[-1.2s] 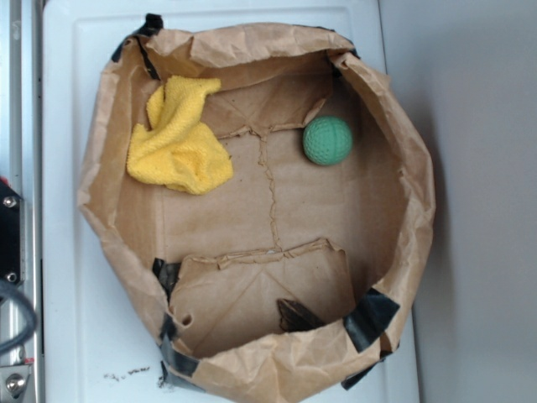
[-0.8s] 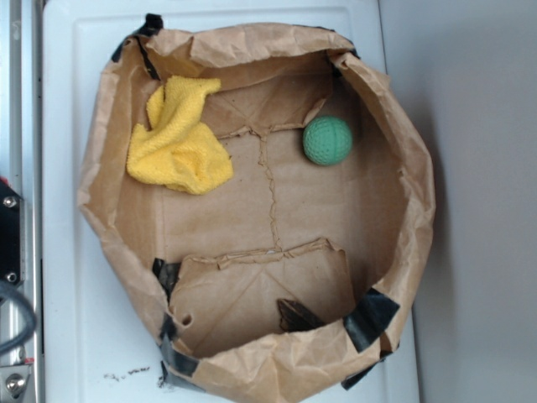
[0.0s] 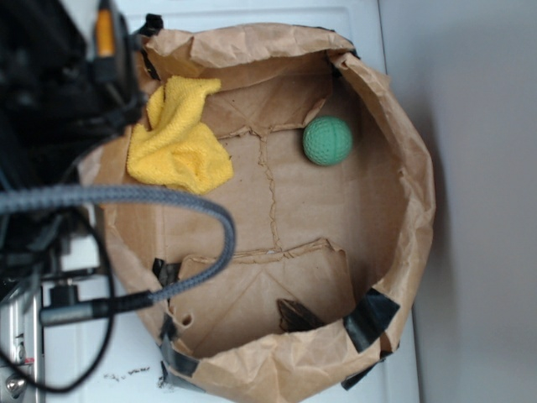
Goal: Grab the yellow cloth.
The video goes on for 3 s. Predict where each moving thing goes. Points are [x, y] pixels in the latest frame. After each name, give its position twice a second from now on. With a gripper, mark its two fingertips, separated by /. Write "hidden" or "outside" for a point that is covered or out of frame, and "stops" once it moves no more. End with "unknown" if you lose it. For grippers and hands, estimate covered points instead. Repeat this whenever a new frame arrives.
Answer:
yellow cloth: [178, 141] [178, 141] [178, 141] [178, 144] [187, 143] [203, 138] [199, 144]
robot gripper: [86, 241]/[84, 126] [158, 234]/[155, 121] [215, 206]/[214, 115] [206, 179]/[206, 122] [197, 160]/[198, 129] [211, 146]/[212, 129] [201, 151]/[202, 133]

